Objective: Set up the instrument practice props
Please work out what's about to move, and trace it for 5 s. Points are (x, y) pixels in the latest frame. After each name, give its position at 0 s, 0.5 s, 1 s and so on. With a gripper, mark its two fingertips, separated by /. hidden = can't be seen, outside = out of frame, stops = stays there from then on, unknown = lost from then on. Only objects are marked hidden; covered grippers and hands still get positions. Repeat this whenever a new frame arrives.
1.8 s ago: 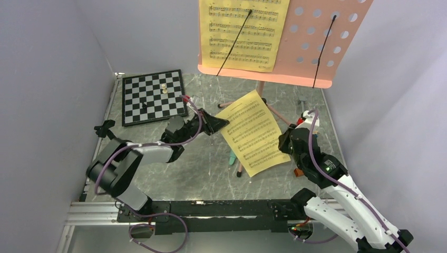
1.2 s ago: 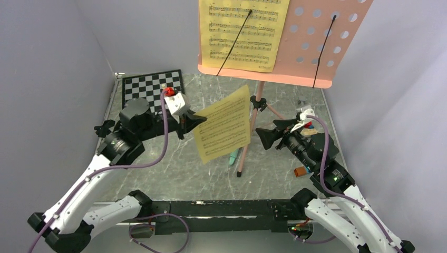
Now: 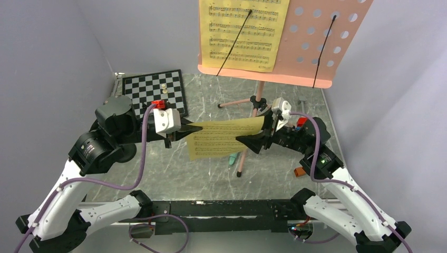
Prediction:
yellow sheet music page: (224, 138) (228, 127) (232, 125) (234, 124) (238, 123) (242, 103) (259, 63) (267, 52) (274, 44) (278, 38) (276, 36)
robot's left gripper: (203, 127)/(203, 127) (204, 109)/(205, 113) (209, 97)/(215, 117) (207, 107)/(209, 113) (212, 109)/(212, 109) (216, 85)/(216, 85) (231, 37)/(231, 37) (234, 15)/(234, 15) (244, 6)/(244, 6) (247, 2)/(247, 2) outside
robot's right gripper: (236, 137)/(242, 122) (246, 125)/(246, 125) (249, 124)/(249, 124) (252, 125)/(252, 125) (252, 126)/(252, 126) (277, 101)/(290, 93) (334, 55)/(352, 56) (328, 52)/(348, 54) (319, 46)/(339, 48) (319, 44)/(335, 45) (321, 40)/(336, 42)

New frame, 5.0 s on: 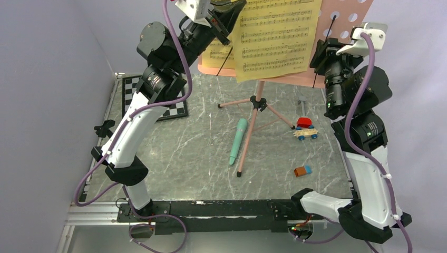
yellow sheet music page: (276, 36) (278, 38) (282, 37) (294, 40) (307, 34) (321, 38) (324, 38) (328, 40) (331, 42) stops
yellow sheet music page: (242, 33) (243, 33) (247, 32) (247, 32) (248, 33) (250, 35) stops
pink music stand: (278, 50) (279, 50) (283, 51) (286, 51) (287, 52) (292, 53) stops
robot's left gripper: outside (247, 1)/(247, 1) outside (263, 4)/(263, 4) (274, 3)/(274, 3) (290, 14)/(290, 14) (289, 7)/(289, 7) (296, 12)/(296, 12) (298, 13)/(298, 13) (294, 7)/(304, 19) (292, 6)/(307, 25)
robot's right gripper: (321, 40)/(336, 42) (322, 41)/(325, 41) (320, 48)/(321, 48) (318, 49)/(319, 49) (315, 51)/(316, 51) (316, 55)/(317, 55) (314, 55)/(315, 55) (314, 56)/(315, 56) (314, 56)/(314, 56) (303, 60)/(317, 57) (304, 62)/(317, 59)

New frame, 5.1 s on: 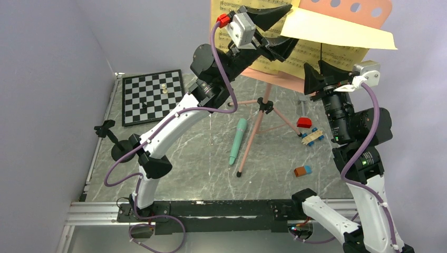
yellow sheet music page: (332, 43) (331, 43) (337, 45) (333, 49) (339, 46) (336, 46) (335, 45) (337, 41) (342, 36) stops
robot's left gripper: (292, 6)/(308, 26) (291, 5)/(307, 24) (291, 5)/(306, 24) (292, 8)/(307, 27) (294, 15)/(308, 34) (292, 17)/(307, 36) (292, 22)/(306, 41) (289, 16)/(304, 36) (271, 45)/(284, 65) (264, 55)/(277, 76) (267, 51)/(283, 72)
robot's right gripper: (304, 62)/(317, 59) (310, 64)/(320, 62) (316, 64)/(317, 64) (313, 66)/(314, 66) (306, 68)/(319, 65) (320, 61)/(335, 57) (338, 29)/(355, 26) (335, 19)/(352, 16) (340, 4)/(359, 1) outside outside

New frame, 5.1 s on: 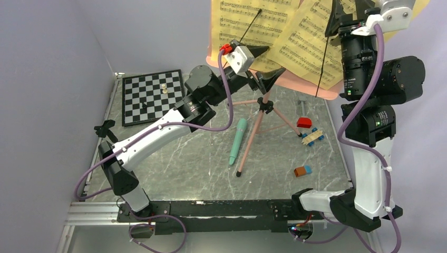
robot's left gripper: (269, 47)/(285, 68) (266, 38)/(283, 58) (269, 44)/(285, 63) (267, 52)/(282, 71) (267, 38)/(284, 58) (269, 43)/(284, 64) (269, 47)/(284, 67) (270, 46)/(284, 66) (264, 52)/(278, 75) (257, 67)/(270, 89) (252, 72)/(265, 94)
robot's right gripper: outside outside outside (334, 0)/outside (335, 1)/outside (333, 5)/outside (333, 5)/(354, 0) (333, 6)/(353, 1) (330, 8)/(350, 3) (325, 16)/(346, 9) (350, 54)/(372, 48)

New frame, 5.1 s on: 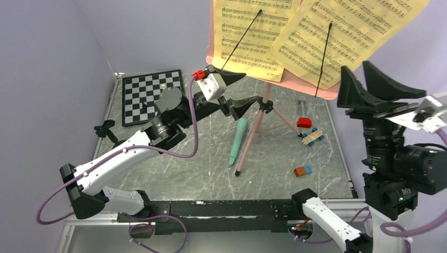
robot's left gripper: (246, 75)/(259, 96) (240, 81)/(253, 100) (239, 77)/(253, 96) (247, 68)/(261, 87) (248, 59)/(258, 76) (263, 58)/(269, 73) (263, 52)/(271, 68) (265, 49)/(274, 64) (266, 50)/(274, 63) (267, 52)/(273, 63) (267, 53)/(272, 62)
robot's right gripper: (343, 63)/(363, 59) (337, 74)/(356, 74) (330, 78)/(349, 77) (325, 76)/(344, 75) (325, 77)/(344, 75) (331, 81)/(352, 79) (328, 83)/(349, 79) (326, 84)/(347, 80) stops

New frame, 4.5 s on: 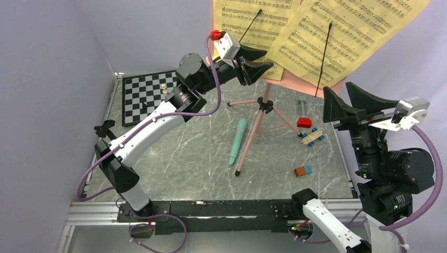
yellow sheet music page: (342, 34) (342, 34) (342, 34) (341, 34) (339, 34) (334, 36) (330, 37) (330, 37) (339, 34) stops
robot's left gripper: (267, 53)/(273, 63) (267, 53)/(272, 61) (270, 55)/(273, 59) (271, 57)/(271, 57) (274, 63)/(274, 63) (273, 66)/(273, 66) (273, 70)/(273, 70) (271, 73)/(271, 73) (268, 69)/(274, 78) (258, 73)/(265, 85) (231, 112)/(238, 126)
robot's right gripper: (325, 85)/(346, 80) (325, 85)/(346, 80) (325, 85)/(347, 81) (324, 85)/(346, 81) (322, 86)/(343, 81) (322, 86)/(343, 82) (321, 86)/(342, 82) (320, 86)/(342, 82) (319, 87)/(341, 82) (320, 88)/(342, 83) (288, 116)/(304, 107)

